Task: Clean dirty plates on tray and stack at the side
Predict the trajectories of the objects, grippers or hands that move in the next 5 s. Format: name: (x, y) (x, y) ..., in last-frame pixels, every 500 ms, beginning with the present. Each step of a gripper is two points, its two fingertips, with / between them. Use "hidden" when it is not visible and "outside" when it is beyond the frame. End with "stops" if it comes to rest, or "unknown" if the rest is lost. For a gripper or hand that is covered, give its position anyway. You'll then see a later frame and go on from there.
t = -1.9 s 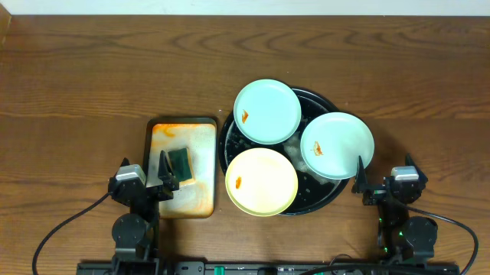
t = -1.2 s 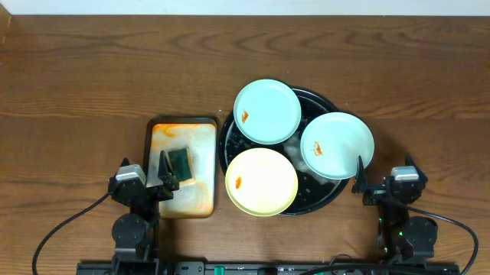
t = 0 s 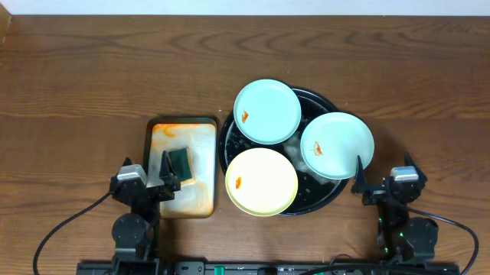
green and yellow sponge: (181, 166) (181, 166) (181, 166) (181, 166) (181, 166) (181, 166) (179, 159) (176, 149) (177, 152) stops
robot's left gripper: (132, 159)/(165, 153) (145, 150)/(179, 151) (141, 137)/(177, 133) (147, 159)/(186, 149) (167, 162)/(183, 157) (177, 165)/(182, 164) (177, 155)/(178, 154) (173, 141)/(174, 140) (179, 145)/(181, 145) (167, 154)/(190, 149) (168, 157)/(184, 147)
robot's right gripper: (358, 157)/(401, 153) (354, 151)/(400, 139) (339, 105)/(377, 94) (334, 100)/(368, 99) (336, 103)/(370, 104) (336, 104)/(370, 105) (336, 103)/(370, 105) (331, 106)/(364, 107) (327, 108)/(360, 109) stops

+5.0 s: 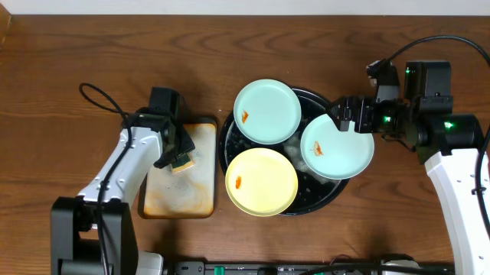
green and yellow sponge: (177, 155) (179, 155) (179, 154) (185, 156) (183, 160) (194, 134) (236, 99) (252, 106) (258, 114) (256, 117) (253, 118)
robot's left gripper: (168, 157)/(184, 147) (174, 156)/(182, 152) (180, 152)/(181, 151) (188, 153)/(190, 153) (184, 160)/(185, 160) (191, 129)/(192, 129) (233, 94)/(235, 94) (252, 106)/(254, 106) (254, 112)/(256, 112) (243, 115)/(244, 115) (237, 117)/(239, 117)
robot's right gripper: (327, 108)/(360, 109) (328, 109)/(360, 110) (327, 109)/(360, 110) (327, 109)/(360, 110) (328, 108)/(360, 109) (313, 100)/(334, 100) (291, 96)/(306, 94) (292, 102)/(303, 101) (296, 106)/(299, 105) (299, 106)/(299, 106) (296, 108)/(296, 108)

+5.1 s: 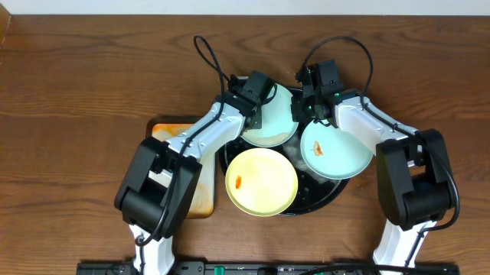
green and yellow sponge: (253, 118) (249, 118) (246, 119) (242, 120) (244, 118) (255, 109) (264, 110) (268, 111) (274, 117) (274, 123) (270, 127)
light blue plate: (266, 114) (286, 100) (295, 93) (297, 91) (299, 93) (296, 104) (296, 105) (296, 111) (298, 114) stops
robot's left gripper: (237, 116)/(239, 116) (232, 115)/(234, 115) (239, 119)/(240, 119) (236, 118)/(238, 118) (236, 117)/(238, 117) (253, 105)/(255, 104) (263, 107)/(264, 107) (264, 108)/(266, 107) (273, 116)/(275, 115) (275, 126)/(277, 125) (264, 130)/(266, 129)
robot's right gripper: (297, 108)/(297, 108) (315, 92)/(315, 92) (330, 73)/(330, 73) (320, 69)/(320, 69) (326, 70)/(326, 70) (318, 82)/(318, 82) (317, 85)/(317, 85) (313, 90)/(313, 90) (320, 93)/(320, 93) stops

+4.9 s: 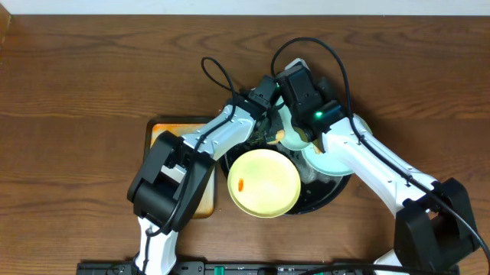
green and yellow sponge: (273, 128) (260, 123) (255, 124) (256, 119) (252, 121) (243, 123) stops
light blue plate: (299, 115) (298, 115) (298, 115) (305, 110) (306, 108) (309, 105) (307, 105) (307, 106) (310, 111) (368, 109) (418, 113)
light blue plate: (337, 142) (334, 131) stops
yellow plate: (264, 183) (274, 186) stops
robot's left gripper: (267, 129)/(268, 129) (253, 123)/(254, 122) (247, 123)/(250, 122) (249, 116)/(253, 115) (246, 118)/(250, 118) (237, 121)/(241, 120) stops
robot's right gripper: (319, 91)/(319, 91) (318, 91)/(318, 91) (318, 90)/(318, 90) (321, 85)/(321, 85) (320, 80)/(320, 80) (323, 73)/(323, 73) (318, 74)/(318, 74) (318, 77)/(318, 77) (332, 82)/(332, 82) (412, 92)/(412, 92) (462, 124)/(462, 124)

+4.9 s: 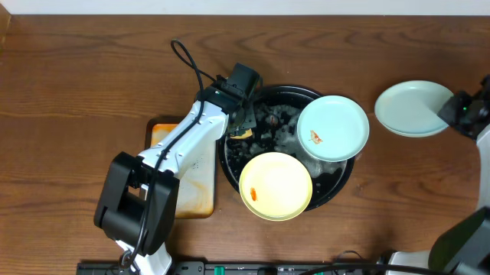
green and yellow sponge: (242, 123) (242, 123) (215, 130) (181, 140) (183, 147) (185, 155) (187, 159) stops
light blue plate: (415, 108) (428, 129) (431, 133) stops
robot's left gripper: (236, 121)/(240, 120) (236, 121)/(241, 120) (236, 124)/(238, 124) (174, 138)/(177, 137) (171, 156)/(180, 154) (177, 159)/(179, 159) (179, 159)/(191, 158) (182, 152)/(194, 150) (183, 154)/(194, 152) (176, 160)/(193, 157) (187, 163)/(192, 163)
robot's right gripper: (457, 117)/(457, 117) (471, 140)/(473, 143) (445, 104)/(458, 117) (356, 96)/(372, 100) (348, 101)/(364, 103) stops

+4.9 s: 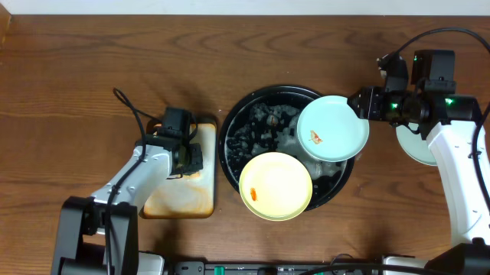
green and yellow sponge: (189, 160) (192, 155) (194, 149) (195, 148) (195, 148) (196, 147) (202, 137) (234, 116) (283, 101) (308, 121) (308, 126)
light blue plate: (333, 128) (333, 128) (333, 128) (332, 128) (326, 125) (321, 123) stops
robot's left gripper: (185, 164)/(193, 162) (189, 163)/(191, 163) (192, 151)/(193, 151) (193, 152)/(195, 151) (193, 152)/(195, 151) (193, 151)/(195, 151) (193, 150)/(195, 149) (225, 117)/(226, 117) (295, 106)/(297, 106) (316, 126)/(318, 126) (307, 125)/(308, 125)
robot's right gripper: (349, 101)/(365, 103) (349, 101)/(366, 103) (363, 104)/(380, 106) (356, 118)/(367, 115) (358, 123)/(358, 123) (353, 126)/(353, 126) stops

